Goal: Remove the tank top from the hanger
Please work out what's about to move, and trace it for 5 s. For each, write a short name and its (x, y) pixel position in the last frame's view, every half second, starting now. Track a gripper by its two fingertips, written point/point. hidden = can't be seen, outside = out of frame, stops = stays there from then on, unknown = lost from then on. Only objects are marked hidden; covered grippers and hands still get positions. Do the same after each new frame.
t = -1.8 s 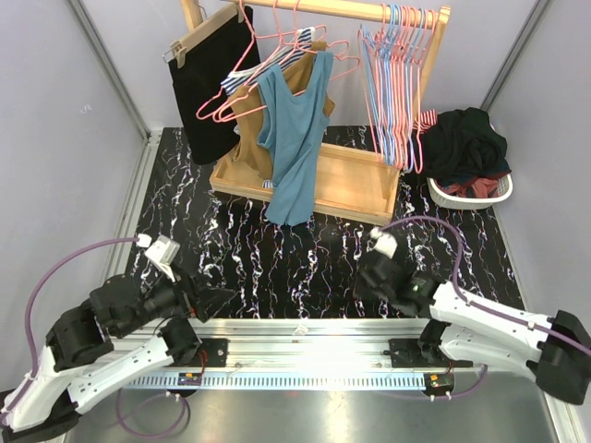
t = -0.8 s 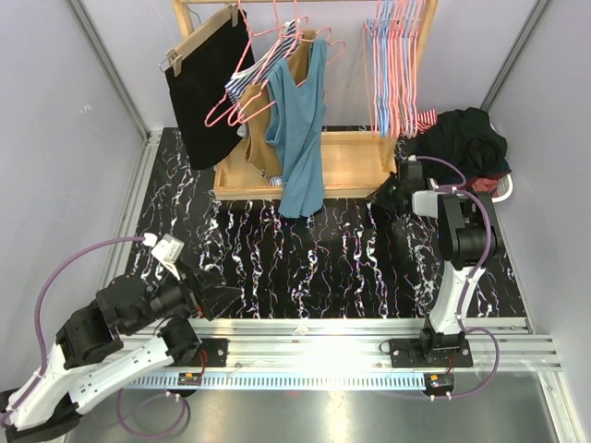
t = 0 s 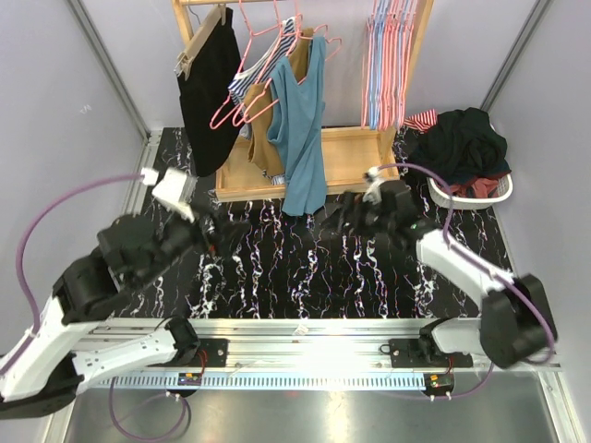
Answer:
pink plastic hanger: (292, 66) (292, 66) (292, 66) (292, 66) (293, 66) (295, 66) (293, 68) (288, 68) (297, 63) (313, 61) (305, 61)
robot's left gripper: (214, 207)/(248, 221) (212, 113)/(252, 126) (252, 103)/(278, 117) (240, 93)/(271, 108) (253, 99)/(279, 112) (269, 108)/(272, 109) (271, 107)/(271, 107) (261, 88)/(261, 88) (269, 83)/(269, 83) (275, 112)/(289, 119) (283, 115)/(283, 115)
robot's right gripper: (323, 226)/(344, 230) (311, 283)/(332, 277) (319, 289)/(341, 284) (321, 290)/(343, 286) (322, 291)/(344, 287) (324, 292)/(347, 288) (327, 294)/(350, 290) (327, 295)/(350, 292) stops

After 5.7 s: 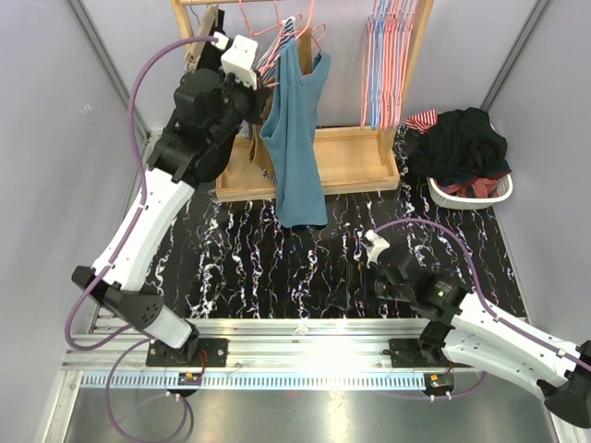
blue tank top: (296, 137) (296, 137) (301, 137) (313, 130) (316, 128) (319, 127) (317, 127) (320, 127) (316, 127) (311, 126) (302, 160)
pink plastic hanger: (293, 61) (299, 63) (306, 66) (317, 61) (320, 61) (321, 61) (321, 61) (323, 60) (313, 61) (306, 64) (296, 111)
robot's left gripper: (269, 88)/(269, 88) (272, 90)/(272, 90) (265, 83)/(277, 87) (275, 97)/(292, 105) (287, 103)/(287, 103) (288, 104)/(288, 104) (291, 101)/(296, 104) (293, 109)/(293, 109) (291, 103)/(291, 103) (279, 96)/(279, 96) (257, 174)/(257, 174)

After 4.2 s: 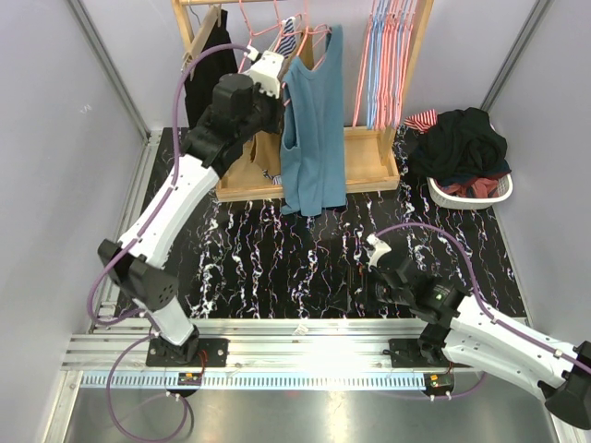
blue tank top: (314, 127) (309, 124) (296, 198) (282, 266) (277, 269) (277, 267) (295, 257) (269, 265) (271, 271) (277, 276) (282, 280)
pink plastic hanger: (307, 61) (304, 66) (289, 157) (276, 226) (269, 225) (268, 222) (263, 221) (259, 215) (272, 224) (287, 234) (296, 240)
robot's left gripper: (283, 107)/(283, 107) (277, 115)/(277, 115) (245, 219)/(245, 219) (225, 288)/(225, 288) (220, 288)/(220, 288) (221, 287)/(221, 287) (216, 285)/(216, 285) (219, 284)/(219, 284) (236, 291)/(236, 291) (251, 294)/(251, 294) (258, 288)/(258, 288)
robot's right gripper: (331, 303)/(355, 300) (332, 303)/(356, 300) (333, 275)/(357, 269) (331, 239)/(357, 232) (309, 250)/(329, 238) (322, 245)/(322, 245) (365, 241)/(365, 241) (311, 283)/(324, 276) (337, 263)/(354, 255) (321, 243)/(339, 229) (278, 239)/(307, 224)

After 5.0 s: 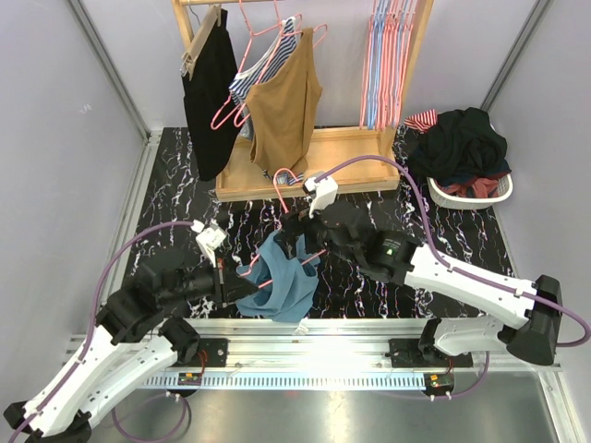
pink plastic hanger: (295, 240) (309, 245) (322, 247) (342, 247) (391, 254) (382, 266) (352, 265) (348, 253) (359, 249) (361, 248) (364, 242)
robot's left gripper: (259, 288)/(259, 288) (260, 291)/(260, 291) (252, 283)/(266, 294) (238, 263)/(260, 275) (251, 265)/(269, 284) (285, 274)/(289, 297) (288, 299)/(296, 323) (300, 318)/(301, 320) (289, 301)/(295, 312) (295, 291)/(300, 301) (292, 285)/(298, 295)
robot's right gripper: (276, 236)/(306, 221) (278, 220)/(308, 207) (306, 215)/(306, 215) (330, 215)/(330, 215) (389, 212)/(389, 212) (364, 241)/(364, 241) (330, 228)/(330, 228) (331, 213)/(331, 213) (345, 209)/(345, 209) (347, 210)/(347, 210) (357, 202)/(357, 202)

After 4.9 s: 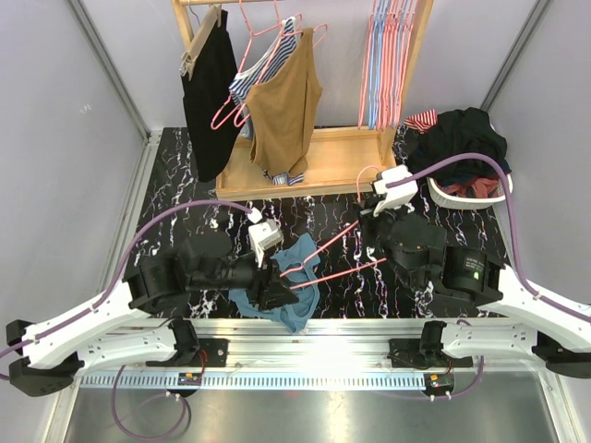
blue tank top: (277, 286) (277, 286) (277, 286) (277, 286) (277, 286) (277, 286) (275, 287) (264, 287) (317, 252) (414, 232) (484, 120)
pink plastic hanger: (364, 242) (363, 240) (321, 208) (324, 122) (322, 51) (327, 52) (330, 58) (327, 60) stops
robot's left gripper: (292, 285)/(298, 297) (293, 286)/(293, 286) (275, 265)/(275, 265) (283, 181)/(283, 181) (301, 112)/(301, 112) (296, 113)/(297, 113) (259, 164)/(293, 173) (214, 214)/(245, 224) (206, 225)/(235, 235) (220, 228)/(247, 240) (222, 233)/(247, 246)
robot's right gripper: (357, 202)/(357, 202) (355, 201)/(355, 201) (383, 200)/(425, 196) (429, 202)/(468, 204) (430, 214)/(467, 215) (420, 225)/(456, 225) (341, 264)/(375, 253) (260, 305)/(286, 289) (321, 261)/(321, 261) (432, 208)/(432, 208) (518, 73)/(518, 73)

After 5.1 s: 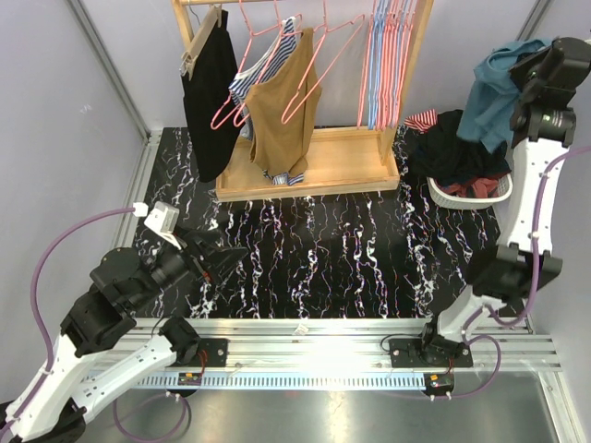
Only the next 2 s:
blue tank top: (499, 94) (472, 141) (473, 144) stops
robot's left gripper: (222, 234)/(246, 248) (220, 237)/(245, 250) (218, 242)/(241, 255) (217, 245)/(239, 259) (227, 246)/(246, 262)
robot's right gripper: (525, 60)/(525, 60) (458, 149)/(458, 149) (460, 124)/(476, 148) (480, 106)/(501, 131) (418, 204)/(441, 205)

